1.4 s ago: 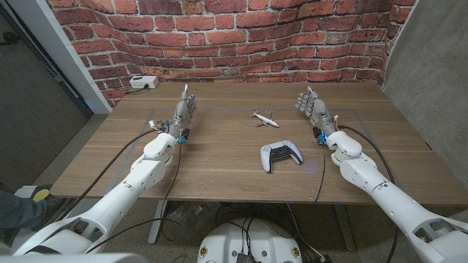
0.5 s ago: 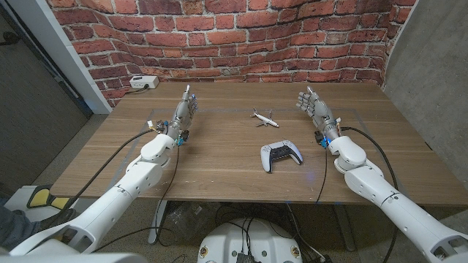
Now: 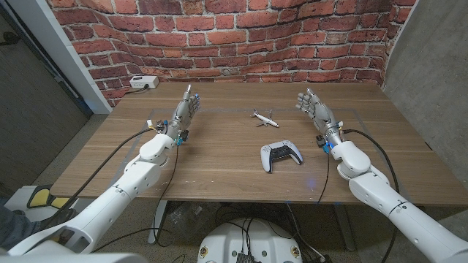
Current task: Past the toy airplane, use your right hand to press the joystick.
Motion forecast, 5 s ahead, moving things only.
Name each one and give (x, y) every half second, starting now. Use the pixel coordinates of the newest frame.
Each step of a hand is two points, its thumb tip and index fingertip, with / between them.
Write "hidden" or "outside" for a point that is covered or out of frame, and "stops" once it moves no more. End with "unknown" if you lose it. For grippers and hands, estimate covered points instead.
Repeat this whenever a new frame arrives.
right robot hand: (308, 89)/(299, 94) (305, 92)/(298, 95) (302, 95)/(296, 95) (302, 99)/(297, 97) (303, 106)/(299, 102) (301, 115)/(301, 107) (299, 123)/(302, 111) (295, 131)/(301, 115) (289, 135)/(295, 120) (286, 139)/(292, 123) (283, 142)/(290, 126)

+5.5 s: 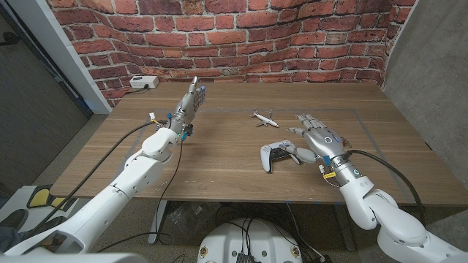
right robot hand: (281, 146)/(287, 129) (280, 149)/(287, 133) (280, 151)/(286, 137) (281, 153)/(285, 140) (281, 155)/(284, 142) (282, 157)/(284, 143) stops

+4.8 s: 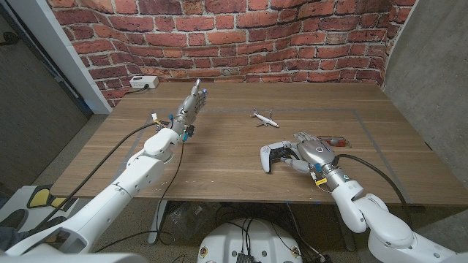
right robot hand: (282, 159)/(283, 145) (282, 159)/(284, 145) (283, 159)/(285, 145) (284, 159)/(286, 145) (284, 159)/(287, 145) (284, 159)/(287, 146) (284, 159)/(287, 146) (284, 159)/(287, 146) (284, 156)/(287, 143) (284, 152)/(287, 139) (285, 146)/(288, 132)

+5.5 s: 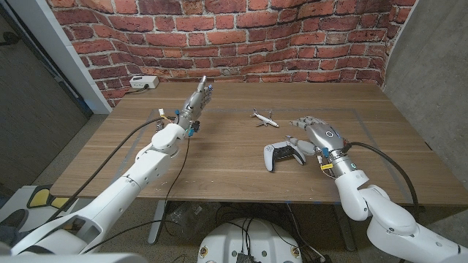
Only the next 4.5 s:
right robot hand: (287, 137)/(290, 122) (287, 131)/(291, 116) (288, 124)/(293, 111) (290, 117)/(295, 107) (297, 109)/(299, 103) (301, 102)/(300, 99) (307, 95)/(303, 95) (310, 90)/(304, 92) (311, 88)/(304, 91) (312, 85)/(304, 91)

